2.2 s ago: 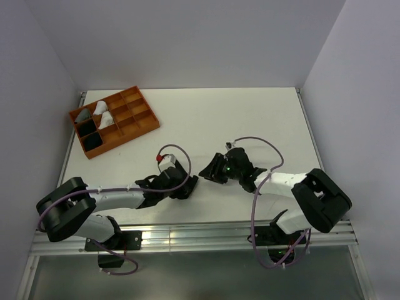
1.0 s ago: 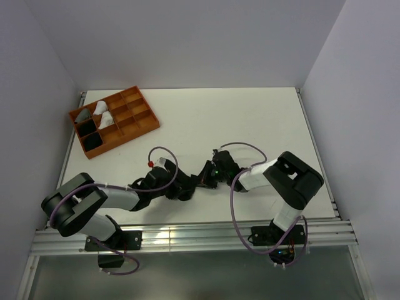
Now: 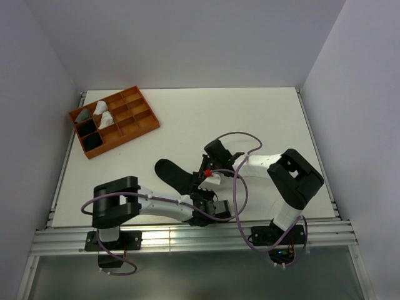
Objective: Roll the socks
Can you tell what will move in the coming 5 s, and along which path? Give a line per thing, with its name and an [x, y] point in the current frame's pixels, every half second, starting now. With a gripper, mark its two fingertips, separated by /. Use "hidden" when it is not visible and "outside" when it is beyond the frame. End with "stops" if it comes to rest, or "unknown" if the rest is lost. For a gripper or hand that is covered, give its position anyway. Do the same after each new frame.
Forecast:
robot's left gripper: [194, 188]/[202, 190] [189, 185]/[196, 187] [190, 187]/[190, 187] [186, 187]/[186, 187] [184, 187]/[184, 187] [185, 187]/[185, 187] [184, 187]/[185, 187] [180, 186]/[188, 186] [184, 183]/[194, 185] [187, 185]/[189, 186] [185, 187]/[187, 187]
robot's right gripper: [195, 181]/[195, 181] [195, 182]/[195, 182] [194, 181]/[194, 181] [192, 168]/[199, 172] [192, 175]/[198, 179] [187, 179]/[193, 183] [187, 181]/[187, 181] [190, 178]/[190, 178] [191, 179]/[191, 179] stops

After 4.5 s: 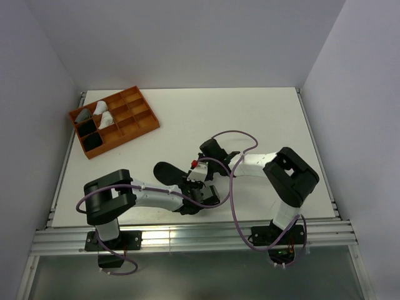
robot's left gripper: [187, 185]/[189, 186] [185, 186]/[187, 187] [180, 187]/[182, 187] [178, 189]/[179, 188] [181, 188]/[182, 187] [177, 188]/[183, 184] [177, 182]/[187, 183] [178, 182]/[189, 184] [180, 185]/[189, 187] [183, 186]/[186, 187] [186, 186]/[188, 187]
robot's right gripper: [191, 179]/[191, 179] [189, 178]/[193, 180] [186, 171]/[192, 175] [183, 179]/[189, 183] [181, 180]/[185, 182] [183, 181]/[183, 181] [185, 178]/[185, 178] [186, 179]/[186, 179] [186, 180]/[186, 180] [185, 179]/[187, 180] [185, 171]/[193, 175]

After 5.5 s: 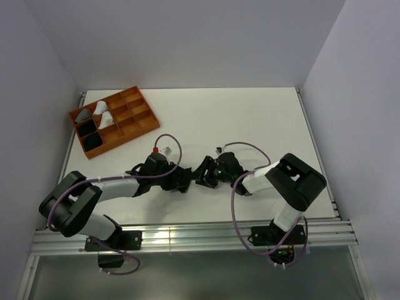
black socks: [177, 178] [178, 177] [179, 177] [181, 175] [181, 174] [182, 173] [183, 173] stops
robot's left gripper: [184, 185]/[186, 184] [186, 184]/[188, 183] [183, 184]/[188, 182] [176, 176]/[187, 176] [185, 176]/[196, 180] [189, 180]/[199, 184] [192, 180]/[192, 180] [194, 180]/[194, 180] [189, 177]/[189, 177] stops
robot's right gripper: [189, 176]/[196, 181] [188, 174]/[192, 177] [190, 174]/[190, 174] [191, 172]/[191, 172] [193, 174]/[193, 174] [193, 174]/[193, 174] [192, 173]/[193, 173] [196, 163]/[203, 168] [197, 168]/[204, 174] [191, 169]/[196, 174] [192, 171]/[192, 171]

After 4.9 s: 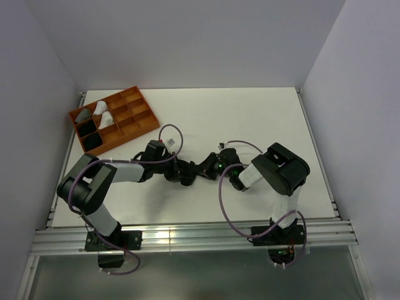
black socks: [186, 172] [186, 172] [187, 172] [187, 173] [187, 173] [188, 174] [190, 174] [191, 173] stops
robot's left gripper: [190, 177]/[190, 177] [181, 174]/[188, 173] [187, 176]/[197, 181] [191, 178]/[200, 183] [191, 180]/[191, 181] [192, 181]/[192, 181] [190, 176]/[190, 176] [193, 177]/[193, 177] [186, 177]/[191, 176] [186, 174]/[197, 177] [191, 176]/[201, 180]
robot's right gripper: [192, 171]/[192, 171] [194, 170]/[194, 170] [195, 172]/[195, 172] [195, 173]/[195, 173] [191, 172]/[193, 173] [192, 164]/[201, 170] [196, 168]/[203, 174] [195, 167]/[200, 172] [197, 168]/[197, 168] [196, 170]/[196, 170] [197, 173]/[197, 173]

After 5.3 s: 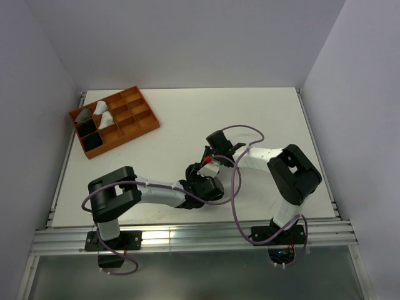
black socks: [194, 172] [191, 174] [186, 175] [184, 176] [184, 177] [184, 177] [186, 176] [189, 173] [191, 170] [188, 169] [159, 157]
robot's left gripper: [193, 177]/[200, 181] [193, 178]/[193, 178] [186, 179]/[186, 179] [181, 180]/[181, 180] [184, 181]/[184, 181] [175, 183]/[181, 180] [174, 175]/[188, 177] [181, 177]/[195, 182] [185, 179]/[190, 180] [181, 179]/[185, 180] [161, 167]/[165, 167]
robot's right gripper: [197, 173]/[198, 173] [193, 170]/[203, 176] [191, 163]/[198, 169] [187, 168]/[194, 174] [185, 170]/[189, 172] [187, 170]/[187, 171] [186, 171]/[187, 172] [188, 173]/[189, 173] [189, 172]/[191, 173] [184, 166]/[196, 171] [219, 136]/[231, 144]

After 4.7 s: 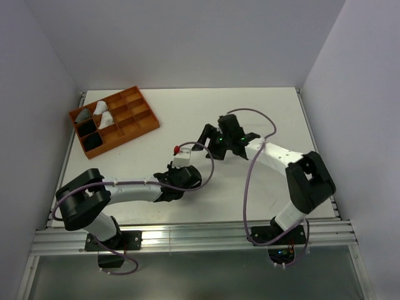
black socks: [181, 170] [143, 148] [104, 130] [108, 132] [111, 133] stops
robot's left gripper: [177, 175]/[181, 175] [147, 154]/[151, 154] [108, 127]/[112, 126] [106, 127]/[110, 126] [107, 128]/[111, 127] [106, 129]/[110, 129] [108, 137]/[112, 137] [109, 138]/[114, 138] [105, 136]/[119, 135] [99, 131]/[117, 128] [107, 129]/[121, 126]
robot's right gripper: [193, 149]/[206, 156] [222, 147]/[235, 153] [218, 147]/[229, 150] [215, 148]/[225, 151] stops

